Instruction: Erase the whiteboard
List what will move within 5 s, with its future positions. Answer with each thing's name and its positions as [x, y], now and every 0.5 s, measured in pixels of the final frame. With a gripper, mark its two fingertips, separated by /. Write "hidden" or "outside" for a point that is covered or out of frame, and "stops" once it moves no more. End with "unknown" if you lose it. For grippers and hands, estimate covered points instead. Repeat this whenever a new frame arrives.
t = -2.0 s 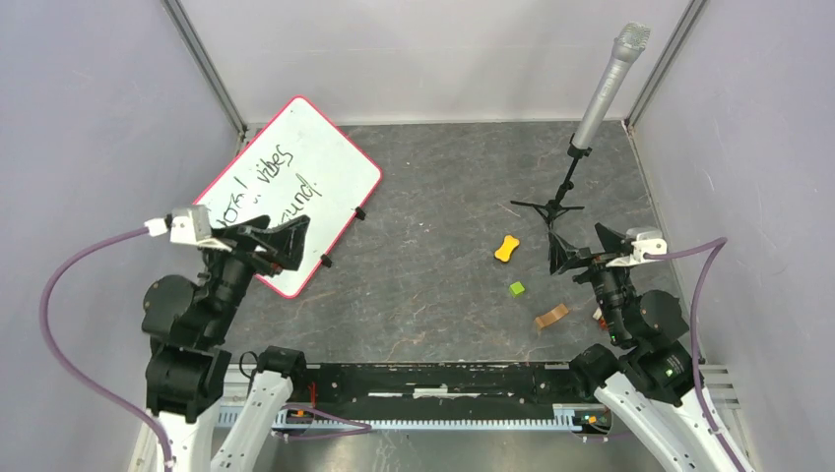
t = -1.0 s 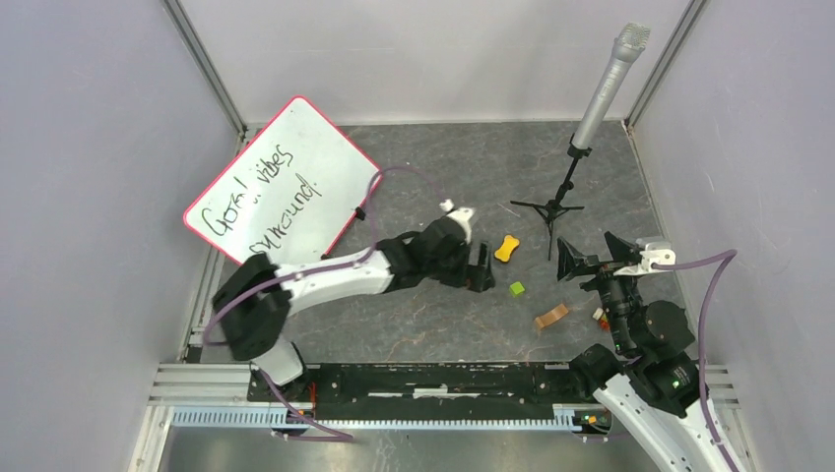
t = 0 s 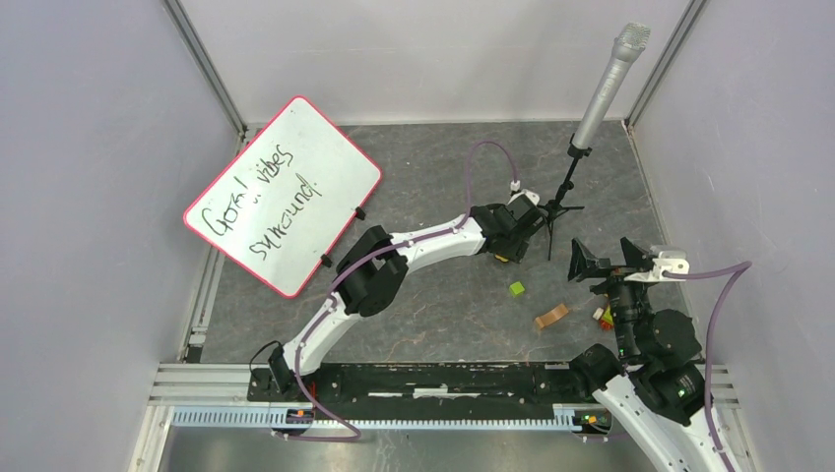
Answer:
yellow bone-shaped eraser: [506, 248] [503, 249] [487, 254] hidden [349, 222] [314, 236] [314, 236] hidden hidden hidden hidden
robot's left gripper: [495, 246]/[516, 255] [498, 245]/[515, 252] [498, 247]/[508, 252] [426, 225]/[439, 230] [335, 228]/[350, 230] [304, 244]/[319, 247] [306, 238]/[322, 240] [309, 228]/[326, 230] [307, 226]/[323, 227] [305, 227]/[320, 228] [300, 233]/[314, 233]
robot's right gripper: [574, 236]/[618, 236] [569, 235]/[614, 235] [565, 236]/[609, 235] [516, 253]/[554, 237] [459, 289]/[484, 264] [383, 241]/[408, 220] [348, 221]/[370, 199] [358, 226]/[373, 210] [352, 223]/[364, 210] [358, 216]/[361, 212] [371, 224]/[374, 221]

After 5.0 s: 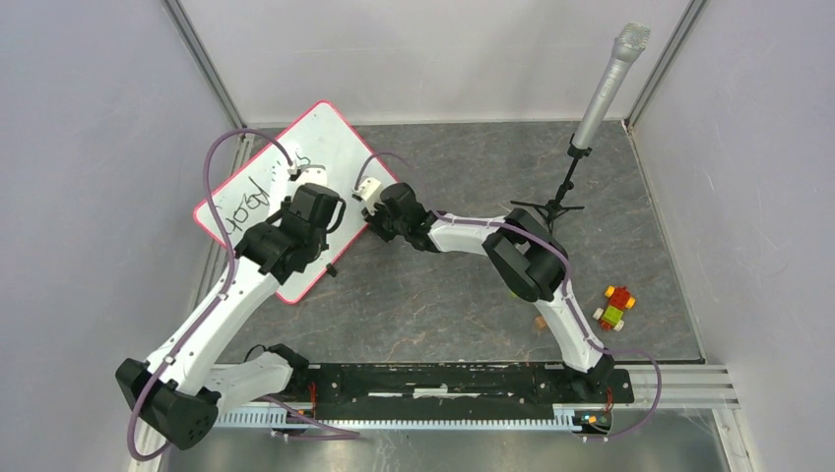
red-framed whiteboard: [300, 201] [315, 206] stops
robot's left gripper: [299, 232]/[313, 232] [314, 202]/[326, 203] [299, 168]/[311, 169] [299, 166]/[322, 168] [304, 165]/[318, 166] [305, 165]/[318, 166] [319, 168]/[330, 169] [325, 171]/[334, 172] [290, 160]/[300, 160] [304, 157]/[314, 158] [322, 161]/[331, 162]
robot's right gripper: [374, 225]/[376, 222] [389, 222]/[391, 219] stops

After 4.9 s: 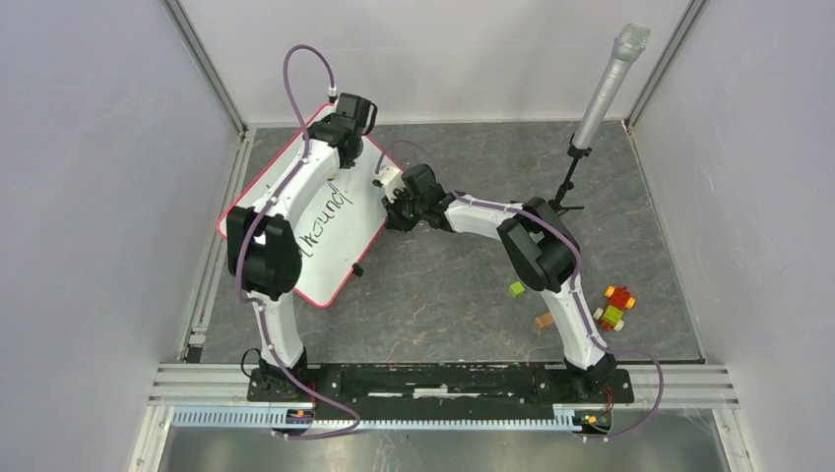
yellow bone-shaped eraser: [333, 169] hidden hidden hidden [283, 171] hidden hidden hidden hidden hidden hidden
robot's left gripper: [322, 161]/[331, 162] [290, 174]/[300, 174] [290, 175]/[300, 175] [309, 184]/[318, 184] [277, 184]/[289, 182] [301, 184]/[311, 183] [292, 179]/[302, 177] [286, 176]/[295, 174] [304, 177]/[313, 175] [264, 187]/[274, 183] [256, 201]/[265, 196]

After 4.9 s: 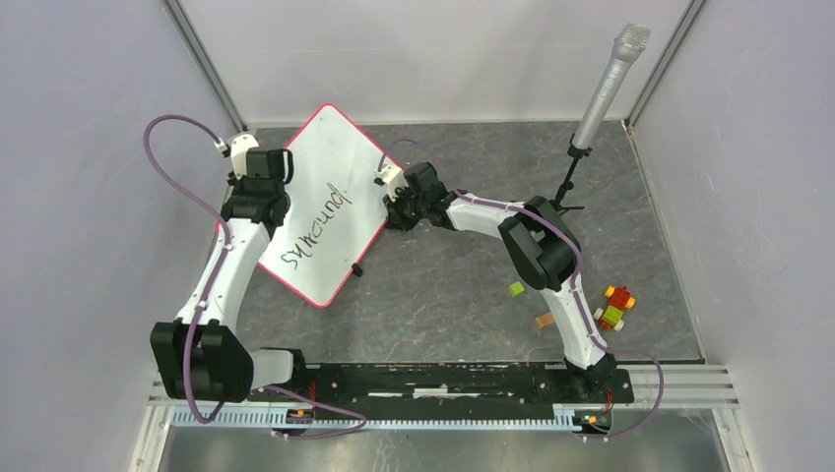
yellow bone-shaped eraser: hidden hidden hidden hidden hidden hidden hidden [283, 222] [261, 223] [272, 217] [274, 220]
robot's left gripper: [253, 202]/[262, 197] [294, 200]/[303, 197] [255, 209]/[264, 205] [245, 219]/[254, 214] [280, 216]/[290, 213] [249, 221]/[258, 216] [233, 229]/[241, 223] [270, 217]/[279, 212] [243, 219]/[251, 212] [261, 211]/[269, 205] [263, 213]/[271, 207]

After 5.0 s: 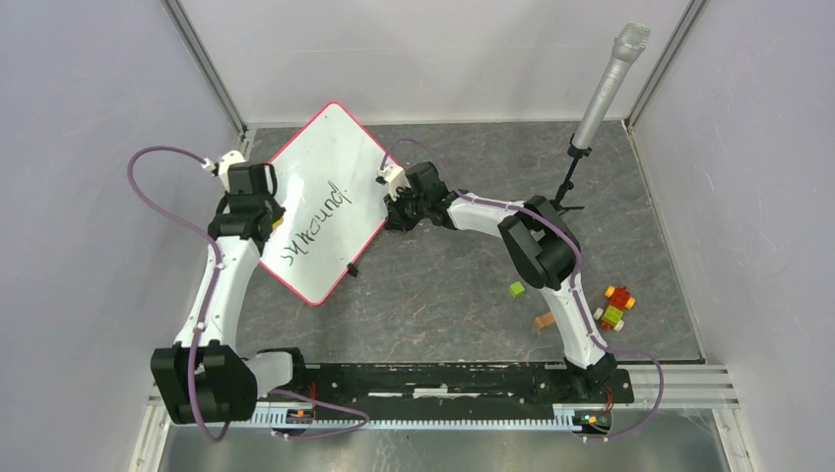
robot's left gripper: [260, 214]/[268, 208] [238, 216]/[246, 210] [249, 212]/[257, 206] [236, 221]/[243, 213] [252, 231]/[259, 224] [259, 238]/[266, 231] [236, 240]/[243, 233] [257, 241]/[264, 235] [244, 237]/[250, 230] [294, 263]/[301, 257] [275, 252]/[282, 246]

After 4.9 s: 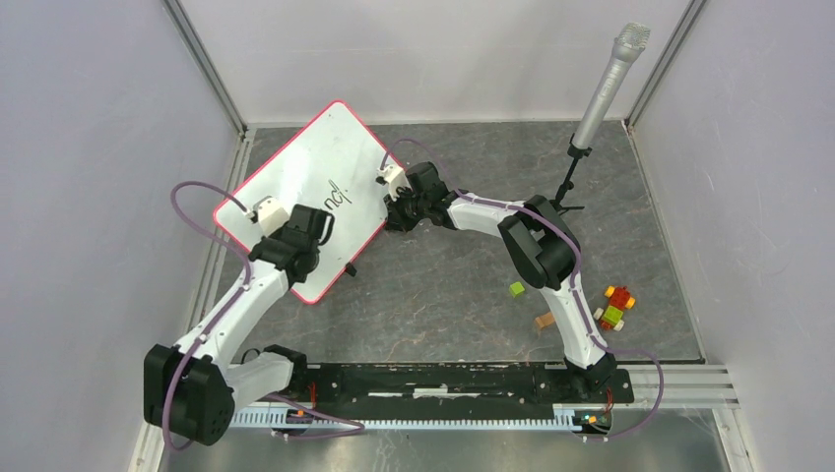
yellow bone-shaped eraser: hidden hidden hidden hidden [344, 237] hidden hidden [352, 223] hidden hidden [365, 209]
robot's left gripper: [288, 258]/[295, 252] [275, 246]/[282, 240] [312, 253]/[320, 248] [277, 235]/[284, 229] [320, 231]/[328, 227] [325, 227]/[333, 223] [297, 212]/[304, 207] [346, 219]/[354, 216] [306, 199]/[314, 194] [345, 199]/[353, 196] [344, 195]/[351, 191]

